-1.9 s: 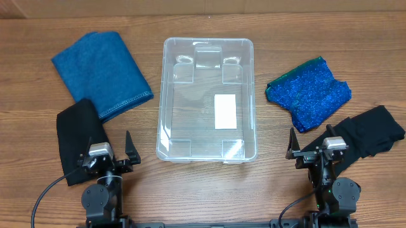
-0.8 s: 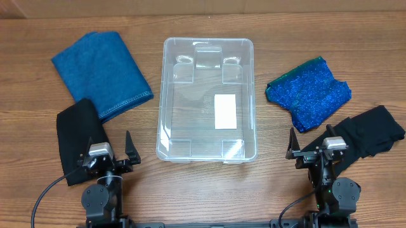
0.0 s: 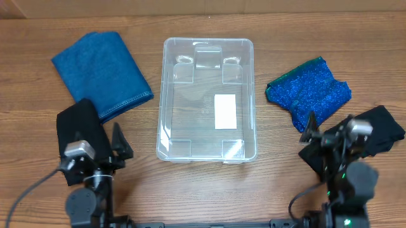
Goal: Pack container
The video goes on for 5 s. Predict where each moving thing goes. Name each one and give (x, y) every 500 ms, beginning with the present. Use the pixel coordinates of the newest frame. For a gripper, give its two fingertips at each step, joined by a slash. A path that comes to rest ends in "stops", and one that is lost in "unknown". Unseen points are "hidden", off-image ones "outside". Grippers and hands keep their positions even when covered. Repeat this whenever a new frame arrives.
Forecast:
blue sequined cloth: (309, 92) (309, 92) (309, 92) (308, 92) (304, 91) (295, 57) (235, 51) (199, 76) (200, 86) (203, 91) (203, 91)
robot's left gripper: (80, 133)/(115, 123) (65, 87)/(103, 73) (76, 81)/(111, 69) stops
robot's right gripper: (310, 114)/(348, 117) (318, 81)/(353, 89) (319, 93)/(343, 110) (316, 101)/(336, 120) (319, 104)/(322, 108) (313, 70)/(314, 70) (231, 47)/(232, 46) (206, 79)/(207, 78) (199, 84)/(222, 76) (248, 45)/(283, 42) (366, 82)/(401, 108)

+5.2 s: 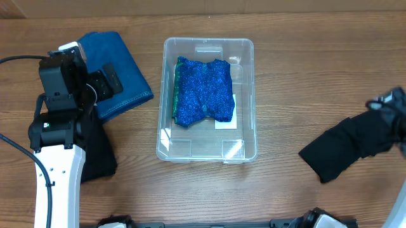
small folded black cloth: (334, 150) (334, 150) (327, 146) (315, 139) (282, 118) (250, 97) (231, 84) stops
robot's left gripper: (76, 82)/(111, 70) (76, 82)/(111, 70) (76, 82)/(111, 70) (76, 82)/(111, 70) (76, 83)/(111, 71) (76, 84)/(112, 72) (77, 84)/(112, 72) (49, 134)/(77, 108) (47, 162)/(66, 139) (68, 160)/(84, 143) (80, 150)/(81, 149)
robot's right gripper: (375, 111)/(403, 142) (342, 143)/(356, 170) (334, 149)/(340, 158) (326, 128)/(326, 129) (254, 66)/(255, 66) (224, 80)/(238, 76) (220, 65)/(250, 56) (335, 63)/(371, 78) (344, 67)/(379, 84) stops

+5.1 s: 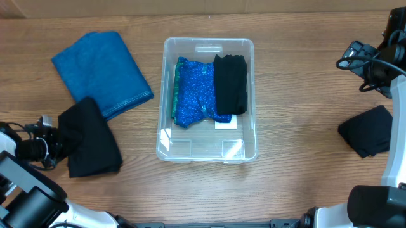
large folded black cloth: (89, 139) (128, 54) (169, 96) (203, 130) stops
small folded black cloth: (372, 131) (372, 131) (372, 131) (372, 131) (372, 131) (371, 131) (371, 131) (365, 73) (245, 92) (217, 110) (218, 121)
robot's left gripper: (80, 145)/(81, 144) (122, 55)/(123, 55) (200, 105)/(200, 107) (197, 113)/(202, 129) (137, 33)/(171, 46) (69, 46)/(103, 34) stops
robot's right gripper: (343, 69)/(379, 85) (343, 70)/(379, 86) (343, 70)/(379, 86) (343, 70)/(379, 86) (374, 78)/(403, 105) (382, 129)/(396, 158) (366, 136)/(374, 150) (367, 95)/(368, 96) (237, 95)/(237, 93) (227, 134)/(227, 133) (226, 110)/(237, 82)

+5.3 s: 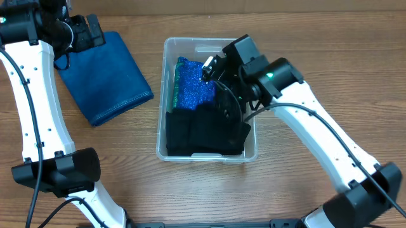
folded blue denim: (102, 77) (102, 77) (102, 77) (102, 77) (102, 77) (102, 76) (101, 68) (138, 57) (202, 59) (215, 80) (215, 88)
robot's left gripper: (69, 49)/(103, 36) (69, 49)/(103, 36) (69, 51)/(103, 38) (31, 92)/(54, 67) (61, 101)/(80, 83) (75, 97)/(87, 80) (94, 86)/(94, 85) (84, 16)/(86, 15) (198, 57)/(199, 57) (215, 71)/(217, 71) (211, 80)/(213, 80)
robot's right gripper: (219, 109)/(230, 89) (208, 126)/(208, 126) (214, 105)/(219, 99) (301, 68)/(337, 68) (306, 73)/(342, 75) (306, 77)/(342, 79) (306, 79)/(342, 81) stops

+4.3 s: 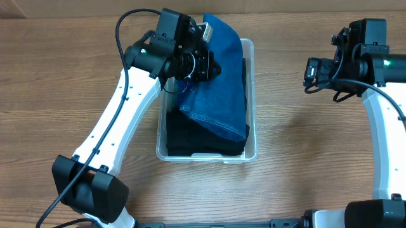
folded blue denim: (213, 80) (218, 79) (210, 102) (206, 103) stops
robot's left gripper: (216, 69)/(218, 69) (220, 68)/(221, 68) (179, 98)/(205, 94) (172, 78)/(174, 78) (96, 74)/(128, 62) (66, 92)/(104, 77) (77, 173)/(115, 158) stops
robot's right gripper: (306, 82)/(341, 84) (306, 82)/(341, 84) (306, 82)/(341, 84) (306, 83)/(341, 85) (284, 52)/(319, 48) (301, 62)/(338, 60) (302, 127)/(339, 129) (300, 123)/(337, 124) (300, 130)/(336, 130) stops

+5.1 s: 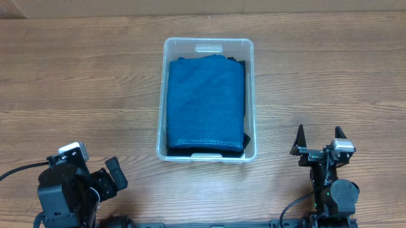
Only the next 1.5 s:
robot's left gripper: (78, 174)/(115, 159) (77, 169)/(114, 154) (91, 137)/(126, 131) (93, 138)/(127, 132)

